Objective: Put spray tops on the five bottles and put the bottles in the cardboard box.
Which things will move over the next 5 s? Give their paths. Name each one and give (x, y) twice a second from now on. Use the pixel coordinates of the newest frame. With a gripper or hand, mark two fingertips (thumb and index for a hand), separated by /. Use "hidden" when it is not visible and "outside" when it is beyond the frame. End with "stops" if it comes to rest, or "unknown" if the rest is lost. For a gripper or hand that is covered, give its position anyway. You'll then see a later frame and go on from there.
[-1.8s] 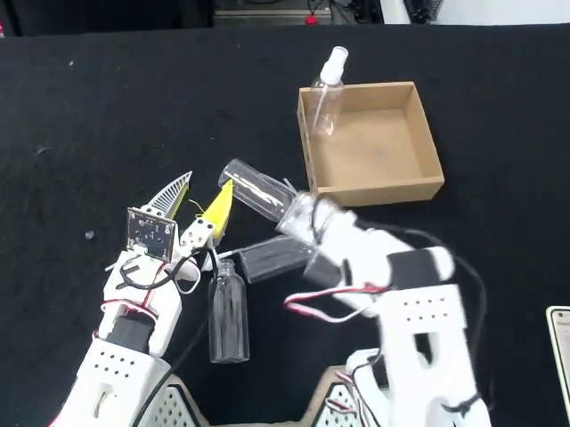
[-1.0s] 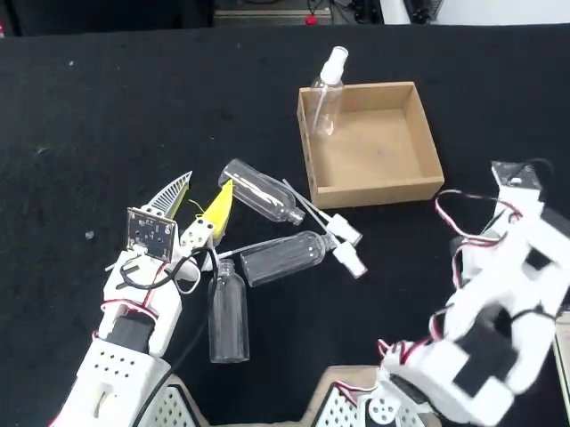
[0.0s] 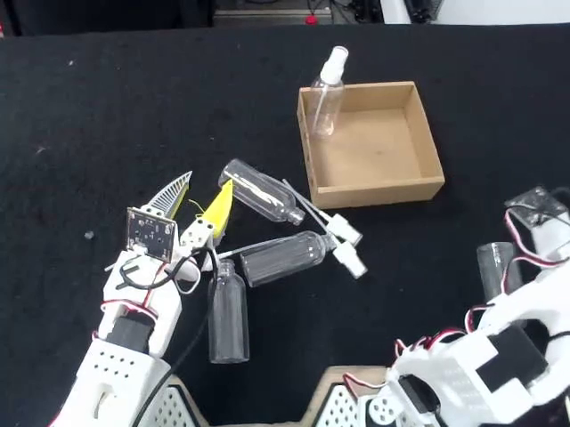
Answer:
clear plastic bottle: (503, 287) (471, 274) (471, 278) (480, 287) (485, 292) (488, 296) (487, 292) (496, 292) (496, 292) (492, 290) (487, 285)
right gripper: (485, 294)/(530, 280) (467, 260)/(506, 278) (471, 257)/(506, 287) (480, 262)/(511, 300) (483, 265)/(511, 307) (490, 274)/(507, 314) (492, 272)/(497, 312) (482, 289)/(512, 293) (477, 290)/(514, 286) (472, 286)/(510, 284) (469, 280)/(506, 279)

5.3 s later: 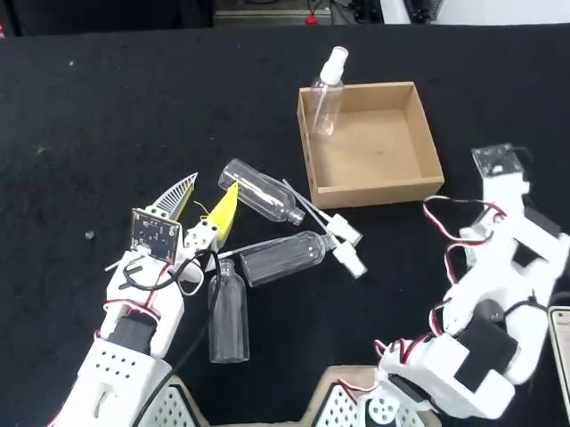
clear plastic bottle: (486, 281) (494, 262) (501, 252) (508, 242) (509, 237) (508, 237) (512, 238) (512, 234) hidden (497, 227) (501, 228)
right gripper: (468, 274)/(505, 272) (476, 254)/(512, 258) (482, 244)/(518, 249) (488, 235)/(525, 240) (488, 235)/(525, 240) (485, 237)/(523, 242) (493, 228)/(530, 232) (497, 216)/(533, 224) (492, 206)/(529, 219) (483, 208)/(521, 222) (482, 212)/(519, 230)

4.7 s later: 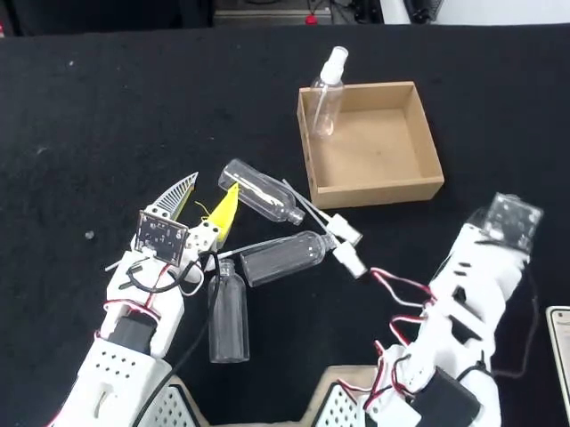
clear plastic bottle: (497, 227) (503, 230) (506, 237) (508, 244) (509, 246) (508, 246) hidden hidden (505, 229) (446, 220) (386, 210)
left gripper: (198, 173)/(238, 183) (198, 173)/(238, 183) (198, 173)/(238, 183) (198, 173)/(238, 183) (198, 173)/(238, 183) (198, 173)/(238, 183) (198, 173)/(238, 183) (198, 173)/(238, 183) (193, 171)/(233, 181) (167, 165)/(208, 168) (142, 159)/(183, 156)
right gripper: (479, 212)/(517, 226) (484, 213)/(520, 233) (485, 219)/(522, 240) (487, 224)/(523, 248) (488, 226)/(524, 249) (487, 226)/(524, 247) (484, 231)/(521, 249) (487, 225)/(524, 244) (481, 214)/(521, 230) (422, 207)/(465, 213) (363, 199)/(410, 196)

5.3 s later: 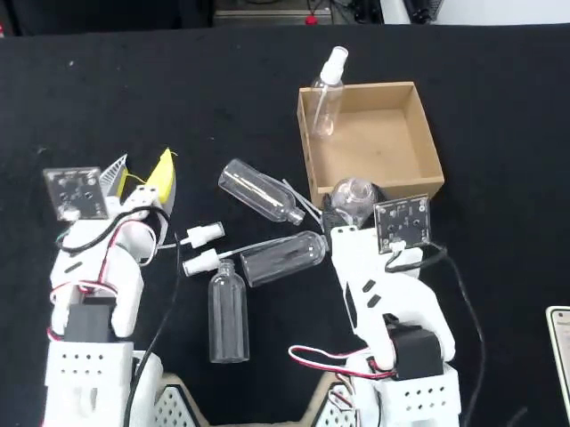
clear plastic bottle: (351, 205) (350, 209) (349, 211) (349, 211) (348, 212) (348, 212) (348, 213) (349, 221) (316, 235) (297, 244) (291, 246)
white spray top with tube: (181, 242) (181, 242) (180, 242) (180, 241) (181, 241) (173, 241) (131, 234) (162, 164) (258, 133) (305, 157) (298, 163)
left gripper: (126, 155)/(168, 149) (157, 199)/(183, 218) (180, 219)/(194, 249) (195, 222)/(202, 251) (201, 225)/(208, 250) (196, 227)/(202, 247) (158, 209)/(168, 226) (169, 148)/(188, 165) (254, 111)/(288, 134) (299, 133)/(332, 155) (290, 142)/(322, 160)
right gripper: (327, 195)/(377, 186) (326, 203)/(374, 193) (325, 206)/(372, 196) (325, 207)/(372, 196) (324, 208)/(371, 197) (324, 208)/(371, 197) (324, 209)/(371, 199) (324, 217)/(373, 206) (291, 234)/(337, 217) (273, 247)/(314, 225) (265, 250)/(306, 226)

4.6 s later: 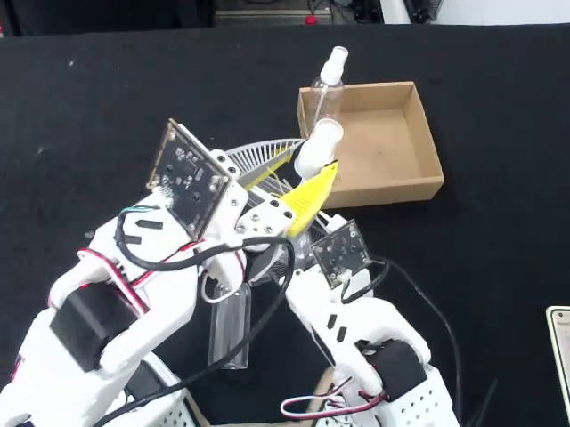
clear plastic bottle: (295, 246) (290, 246) (288, 246) (287, 246) (287, 246) (286, 246) (286, 246) (290, 244) (355, 214) (396, 156) (401, 73)
white spray top with tube: (312, 164) (294, 163) (287, 169) (291, 187) (289, 205) (288, 223) (287, 228) (293, 224) (370, 199) (427, 151) (422, 52)
left gripper: (305, 140)/(338, 161) (286, 142)/(317, 159) (279, 151)/(309, 165) (282, 166)/(312, 180) (276, 175)/(310, 194) (269, 185)/(307, 209) (243, 175)/(286, 198) (174, 167)/(217, 183) (146, 196)/(185, 197) (142, 202)/(179, 198) (142, 202)/(179, 198)
right gripper: (271, 249)/(311, 227) (264, 250)/(305, 226) (260, 250)/(301, 225) (260, 250)/(301, 225) (259, 250)/(301, 225) (259, 250)/(301, 225) (258, 249)/(301, 225) (265, 246)/(307, 223) (330, 206)/(382, 197) (373, 141)/(434, 143) (379, 60)/(423, 61)

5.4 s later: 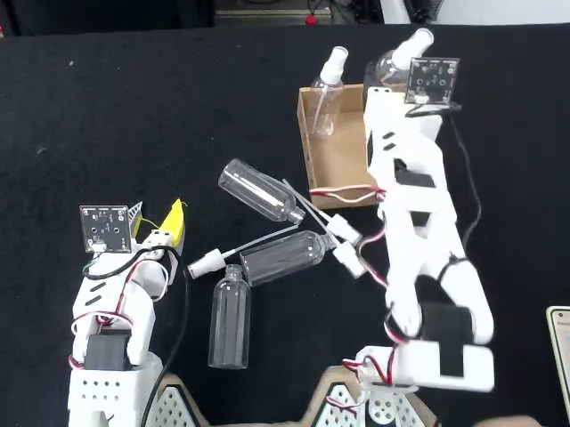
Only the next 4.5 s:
clear plastic bottle: (389, 75) (380, 90) (373, 99) (372, 99) (369, 98) (364, 99) stops
white spray top with tube: (406, 56) (394, 68) (387, 76) (385, 75) (382, 73) (377, 73) stops
right gripper: (370, 63)/(411, 62) (363, 78)/(402, 77) (358, 87)/(396, 85) (357, 87)/(394, 85) (354, 86)/(391, 85) (350, 86)/(387, 85) (349, 86)/(387, 84) (348, 85)/(392, 84) (347, 85)/(397, 84) (347, 85)/(397, 84)
human hand: outside outside (408, 420)/(397, 409) (400, 416)/(391, 405) (392, 418)/(382, 407) (392, 418)/(382, 407) (390, 422)/(379, 412) (386, 424)/(377, 411) (383, 425)/(376, 408) (384, 425)/(378, 405)

